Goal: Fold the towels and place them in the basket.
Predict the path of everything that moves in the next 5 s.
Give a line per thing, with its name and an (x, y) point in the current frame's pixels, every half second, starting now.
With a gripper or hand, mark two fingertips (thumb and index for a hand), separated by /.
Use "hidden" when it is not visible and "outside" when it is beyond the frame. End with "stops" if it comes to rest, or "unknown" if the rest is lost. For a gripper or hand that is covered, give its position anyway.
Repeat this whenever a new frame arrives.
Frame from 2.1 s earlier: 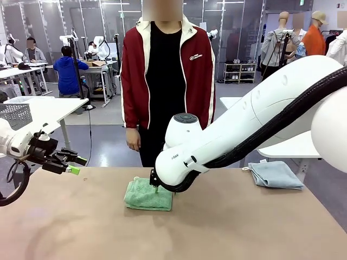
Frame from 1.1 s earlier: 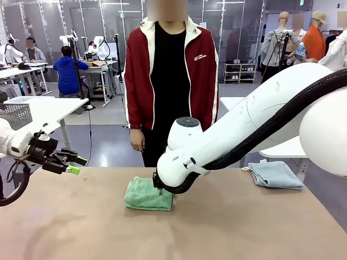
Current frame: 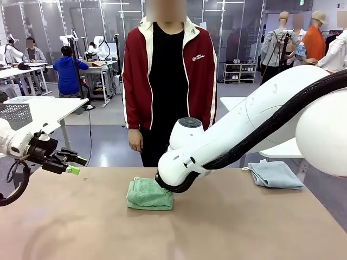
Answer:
green towel: (150, 194) (151, 194) (151, 194) (164, 185) (200, 166) (230, 155) (250, 154) (260, 155) (264, 159) (268, 162) (272, 165)
hand on the left: (142, 148)/(140, 152) (142, 148)/(140, 152) (143, 148)/(140, 152) (142, 148)/(140, 152) (142, 148)/(140, 152) (143, 148)/(140, 152) (143, 148)/(140, 152) (143, 148)/(141, 152) (149, 147)/(146, 151) (158, 147)/(155, 151) (167, 146)/(164, 151)
hand on the right: outside outside outside outside outside (198, 148)/(200, 152) (198, 148)/(200, 152) (199, 148)/(201, 152) (204, 148)/(205, 152) (212, 149)/(213, 153) (220, 149)/(221, 153)
robot's right gripper: (169, 193)/(167, 192) (169, 193)/(168, 192) (169, 192)/(168, 192) (178, 173)/(177, 173) (209, 152)/(207, 152) (232, 139)/(231, 139) (253, 138)/(252, 139) (265, 141)/(264, 141) (275, 147)/(273, 148) (287, 155)/(286, 155) (291, 159)/(284, 161)

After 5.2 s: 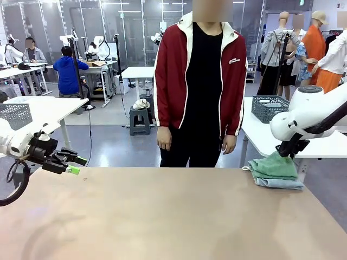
green towel: (274, 166) (274, 167) (274, 167) (274, 167) (274, 167) (274, 167) (274, 168) (274, 168) (275, 130) (282, 97) (275, 103)
light blue towel: (275, 175) (275, 175) (275, 175) (275, 175) (275, 175) (275, 175) (276, 175) (276, 176) (284, 136) (288, 100) (277, 107)
hand on the left: (170, 146)/(168, 151) (164, 149)/(161, 153) (156, 151)/(154, 156) (148, 155)/(146, 160) (159, 156)/(157, 161) (182, 157)/(181, 161) (185, 152)/(183, 158) (188, 151)/(186, 157) (188, 158)/(185, 163) (209, 162)/(204, 167) (230, 151)/(223, 155)
hand on the right: (223, 149)/(224, 154) (217, 150)/(219, 154) (211, 150)/(213, 154) (207, 149)/(208, 153) (217, 151)/(219, 155) (235, 152)/(235, 156) (266, 153)/(271, 157) (280, 168)/(295, 171) (281, 119)/(288, 123) (283, 85)/(282, 89) (276, 91)/(274, 96)
robot's right gripper: (294, 158)/(284, 161) (305, 137)/(291, 140) (334, 92)/(310, 95) outside/(328, 99) outside/(328, 101) outside/(328, 100) outside/(328, 100) outside/(328, 100) outside/(328, 100) outside/(319, 96) (346, 98)/(318, 94)

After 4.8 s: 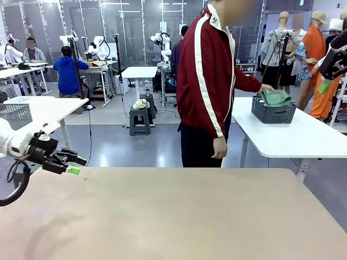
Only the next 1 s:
green towel: (277, 100) (274, 107) (274, 107)
hand on the left: (226, 153)/(220, 158) (235, 147)/(229, 151) (239, 146)/(233, 151)
hand on the right: (275, 91)/(273, 95) (277, 92)/(275, 97) (246, 92)/(243, 96)

